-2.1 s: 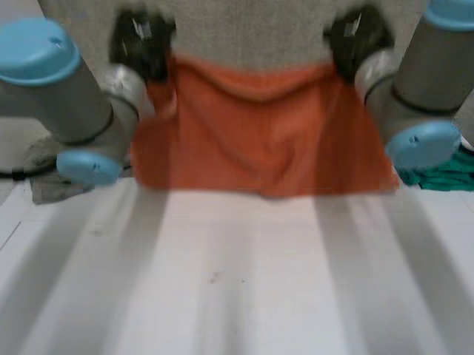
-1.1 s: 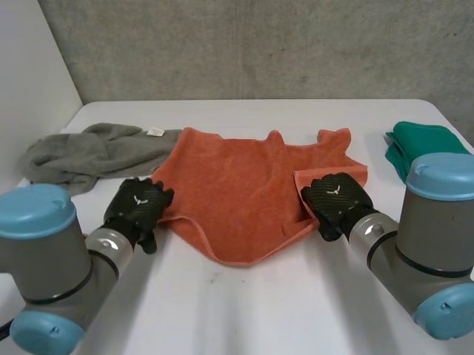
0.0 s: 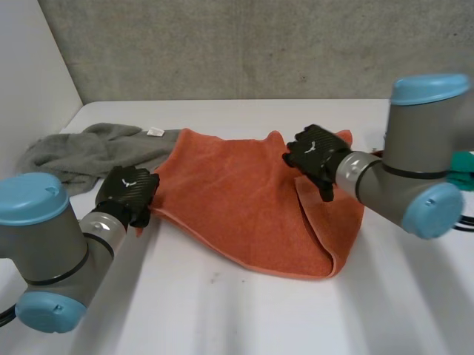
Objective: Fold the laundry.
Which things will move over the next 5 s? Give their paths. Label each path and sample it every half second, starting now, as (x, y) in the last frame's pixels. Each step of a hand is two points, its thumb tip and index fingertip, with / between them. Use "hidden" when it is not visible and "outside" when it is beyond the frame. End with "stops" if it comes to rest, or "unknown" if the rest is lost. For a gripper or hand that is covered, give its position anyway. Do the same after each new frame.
orange towel: (256, 198) (255, 197) (253, 209) (266, 214) (273, 198) (266, 204) (265, 205) (261, 204) (256, 198) (270, 189) (270, 124)
left robot hand: (142, 223)/(153, 195) (134, 217)/(144, 192) (80, 241)/(99, 207) (96, 226)/(117, 193) (142, 170)/(154, 145) (135, 186)/(153, 132) (130, 205)/(146, 166) (121, 195)/(138, 164) (104, 183)/(124, 141) (95, 189)/(110, 154) (111, 78)/(121, 52)
right robot hand: (327, 198)/(286, 158) (323, 192)/(295, 173) (452, 232)/(421, 207) (444, 209)/(421, 185) (402, 167)/(389, 139) (407, 178)/(390, 118) (407, 193)/(387, 134) (401, 186)/(373, 132) (319, 206)/(293, 163) (393, 175)/(375, 155) (389, 73)/(373, 49)

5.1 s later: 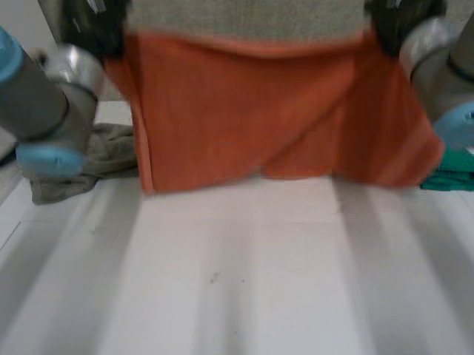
orange towel: (270, 111) (272, 144) (275, 177) (273, 182) (270, 177) (268, 187) (265, 200) (263, 208) (261, 219) (259, 248) (259, 248)
left robot hand: (115, 55)/(124, 31) (117, 119)/(128, 92) (120, 183)/(132, 153) (115, 195)/(128, 165) (107, 194)/(120, 163) (104, 200)/(116, 170) (101, 208)/(113, 179) (97, 214)/(110, 185) (85, 214)/(98, 186) (62, 211)/(71, 183) (92, 220)/(102, 195)
right robot hand: (388, 53)/(373, 28) (393, 124)/(365, 86) (398, 195)/(358, 144) (396, 209)/(355, 175) (383, 186)/(362, 168) (375, 203)/(352, 179) (367, 230)/(337, 195) (365, 238)/(338, 206) (395, 215)/(379, 195) (463, 188)/(447, 158) (450, 203)/(437, 180)

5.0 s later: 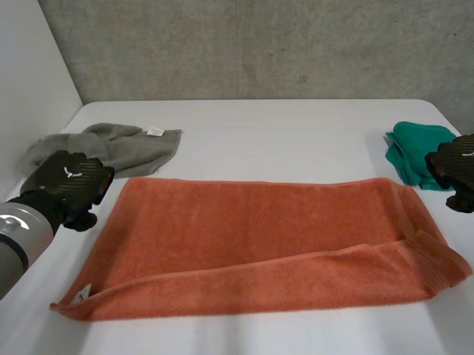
orange towel: (259, 248) (259, 248) (259, 248) (259, 248) (259, 248) (257, 245) (256, 241) (256, 243) (256, 244) (259, 237) (268, 213)
left robot hand: (92, 220)/(102, 195) (100, 228)/(111, 203) (102, 242)/(118, 209) (101, 262)/(125, 214) (100, 280)/(129, 227) (98, 287)/(120, 253) (95, 266)/(115, 226) (94, 278)/(113, 242) (92, 290)/(112, 257) (85, 272)/(103, 241) (77, 208)/(90, 180)
right robot hand: (450, 203)/(437, 180) (444, 212)/(430, 189) (442, 229)/(421, 196) (442, 249)/(411, 202) (437, 265)/(401, 212) (424, 254)/(399, 225) (435, 233)/(411, 203) (430, 237)/(407, 208) (426, 240)/(403, 212) (436, 233)/(415, 204) (464, 203)/(451, 177)

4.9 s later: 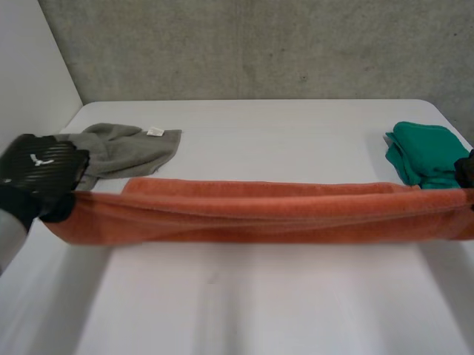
orange towel: (265, 213) (281, 212) (283, 213) (297, 213) (299, 215) (283, 219) (267, 222) (246, 224) (231, 225) stops
left robot hand: (64, 213)/(77, 183) (133, 186)/(144, 164) (153, 189)/(172, 133) (147, 210)/(167, 153) (147, 220)/(167, 160) (157, 212)/(176, 147) (162, 204)/(181, 136) (151, 200)/(165, 130) (153, 195)/(164, 122) (204, 261)/(217, 198) (213, 192)/(244, 118)
right robot hand: (473, 207)/(461, 180) (428, 189)/(415, 166) (430, 189)/(418, 131) (458, 206)/(453, 165) (439, 214)/(434, 178) (352, 210)/(333, 162) (275, 213)/(243, 156) (236, 240)/(197, 190) (228, 246)/(195, 182) (258, 260)/(243, 203) (284, 240)/(260, 173)

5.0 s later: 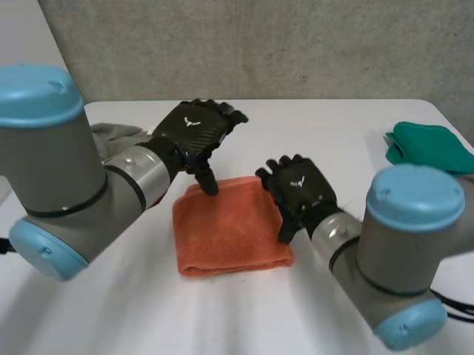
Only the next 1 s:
orange towel: (231, 227) (228, 223) (225, 219)
left robot hand: (213, 192)/(244, 118) (220, 193)/(258, 120) (226, 194)/(269, 121)
right robot hand: (284, 240)/(260, 173) (265, 246)/(241, 194) (250, 251)/(226, 210)

